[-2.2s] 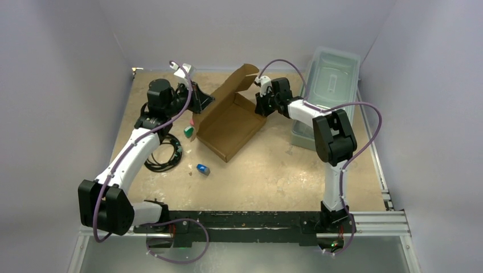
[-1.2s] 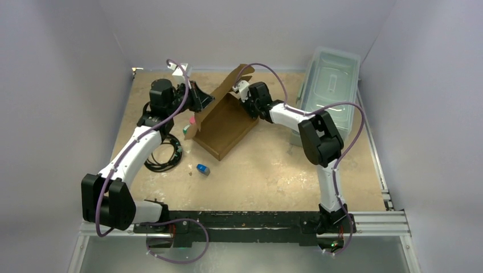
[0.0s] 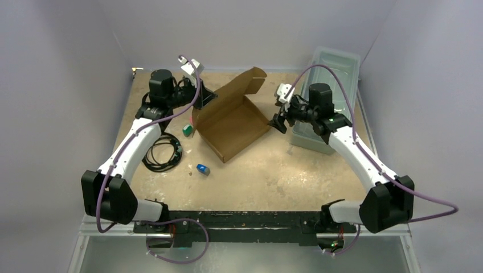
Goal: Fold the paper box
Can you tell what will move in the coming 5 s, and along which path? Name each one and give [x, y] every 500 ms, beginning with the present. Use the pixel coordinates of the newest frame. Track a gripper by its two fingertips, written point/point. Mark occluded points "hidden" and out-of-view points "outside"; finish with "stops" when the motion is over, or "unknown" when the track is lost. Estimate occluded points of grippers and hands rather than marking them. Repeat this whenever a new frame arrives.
brown cardboard box: [231, 115] [229, 112] [234, 124] [229, 123] [230, 123] [232, 123] [239, 123] [252, 126] [252, 123] [251, 120] [251, 118]
robot's left gripper: [217, 94]/[217, 94] [200, 79]/[211, 83] [163, 93]/[184, 96] [170, 131]/[187, 131] [199, 124]/[212, 133] [222, 122]/[228, 127] [224, 122]/[224, 122] [238, 112]/[238, 112] [230, 104]/[234, 109] [177, 112]/[198, 114] [181, 128]/[196, 127]
robot's right gripper: [267, 123]/[274, 106] [267, 136]/[273, 118] [267, 158]/[262, 136] [249, 145]/[245, 124] [244, 139]/[244, 117] [242, 137]/[243, 115] [260, 130]/[261, 107] [256, 112]/[254, 91] [254, 101]/[254, 101] [250, 100]/[250, 100] [248, 100]/[248, 100]

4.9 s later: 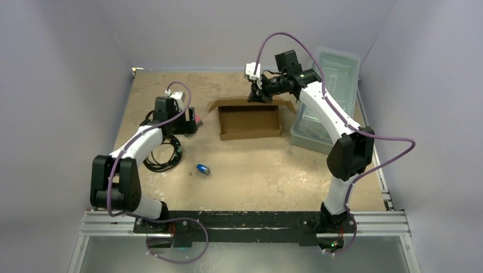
green block: [187, 130] [187, 132] [206, 130] [225, 128] [229, 126] [231, 122] [233, 117] stops
blue block: [203, 169] [203, 169] [203, 169] [203, 169] [203, 169] [203, 169] [203, 169] [206, 166] [209, 163] [223, 129] [228, 127]
robot's left gripper: [180, 129]/[196, 128] [184, 127]/[192, 127] [191, 129]/[193, 128] [222, 125]/[222, 124] [223, 121]/[224, 117] [216, 129]/[223, 119] [193, 162]/[207, 146] [198, 175]/[208, 162] [208, 163]/[209, 161] [224, 128]/[224, 126] [223, 121]/[223, 114]

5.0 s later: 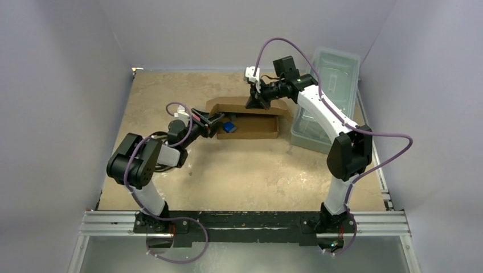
pink block: hidden hidden [195, 121] [195, 121] [195, 121] [197, 123] [210, 124] [224, 123] [231, 121] [240, 125] [241, 127]
robot's left gripper: [223, 122]/[223, 115] [214, 122]/[216, 121] [188, 122]/[196, 113] [186, 125]/[196, 115] [193, 126]/[202, 118] [194, 127]/[200, 122] [210, 133]/[213, 129] [227, 127]/[227, 124] [226, 122]/[228, 117] [216, 128]/[220, 124] [184, 124]/[198, 120]

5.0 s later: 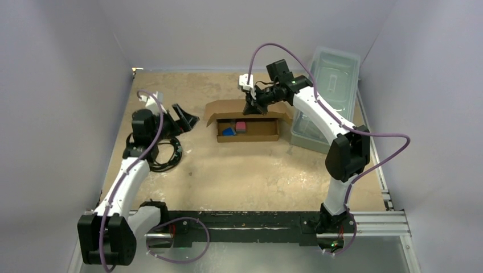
brown cardboard box: [248, 120] [242, 128] [242, 124] [242, 123] [242, 122] [242, 121] [240, 122] [237, 118] [236, 116] [235, 113] [234, 112]
green block: [232, 122] [226, 130] [224, 123] [225, 123] [225, 124] [225, 124] [223, 125] stops
blue block: [229, 132] [224, 146] [223, 139] [223, 139] [223, 139] [223, 139] [221, 140] stops
pink block: [241, 127] [235, 139] [234, 133] [235, 133] [235, 133] [235, 133] [233, 134] stops
robot's left gripper: [183, 122]/[197, 118] [184, 120]/[198, 114] [173, 133]/[188, 128] [184, 120]/[197, 124] [193, 107]/[206, 115] [206, 112]/[206, 112] [204, 111]/[204, 111] [200, 110]/[200, 110] [199, 110]/[199, 110] [200, 107]/[200, 107] [201, 105]/[201, 105]
robot's right gripper: [243, 114]/[243, 114] [238, 105]/[238, 105] [236, 104]/[236, 104] [237, 102]/[237, 102] [237, 99]/[237, 99] [236, 98]/[236, 98] [252, 96]/[258, 76] [276, 100]/[285, 81] [276, 105]/[282, 85] [270, 101]/[274, 86] [265, 102]/[267, 96]

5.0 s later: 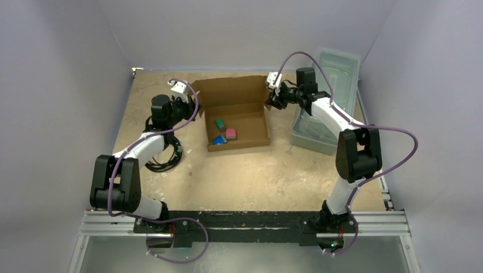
brown cardboard box: [234, 112] [234, 110] [234, 109] [236, 110] [237, 111] [238, 112] [237, 113] [237, 115] [237, 115] [237, 117] [238, 121]
robot's left gripper: [201, 105]/[201, 105] [201, 105]/[201, 105] [206, 104]/[206, 104] [209, 103]/[209, 103] [209, 103]/[209, 103] [209, 108]/[209, 108] [209, 109]/[209, 109] [209, 111]/[209, 111] [208, 113]/[208, 113] [207, 115]/[207, 115] [207, 117]/[207, 117]
robot's right gripper: [265, 102]/[267, 97] [266, 94]/[266, 94] [267, 96]/[267, 96] [267, 96]/[267, 96] [266, 96]/[266, 96] [267, 100]/[267, 100] [266, 99]/[266, 99] [266, 101]/[266, 101] [264, 102]/[265, 102] [259, 111]/[261, 111] [265, 115]/[270, 115]

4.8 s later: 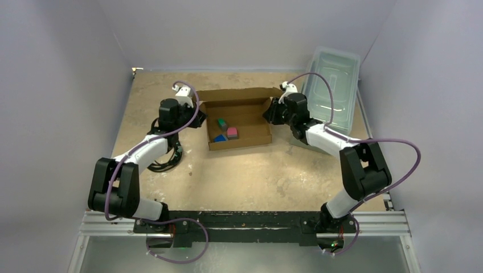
robot's left gripper: [207, 116]/[207, 116] [207, 131]/[209, 131] [199, 132]/[209, 132] [184, 130]/[202, 132] [209, 115]/[214, 115] [211, 147]/[212, 147] [205, 133]/[211, 133] [190, 135]/[206, 131] [195, 128]/[210, 124] stops
robot's right gripper: [264, 114]/[267, 114] [266, 115]/[277, 111] [271, 122]/[283, 112] [273, 147]/[278, 125] [263, 119]/[264, 114] [265, 140]/[265, 140] [260, 140]/[262, 134] [263, 160]/[262, 146] [269, 150]/[268, 135] [269, 145]/[270, 133] [268, 144]/[270, 130]

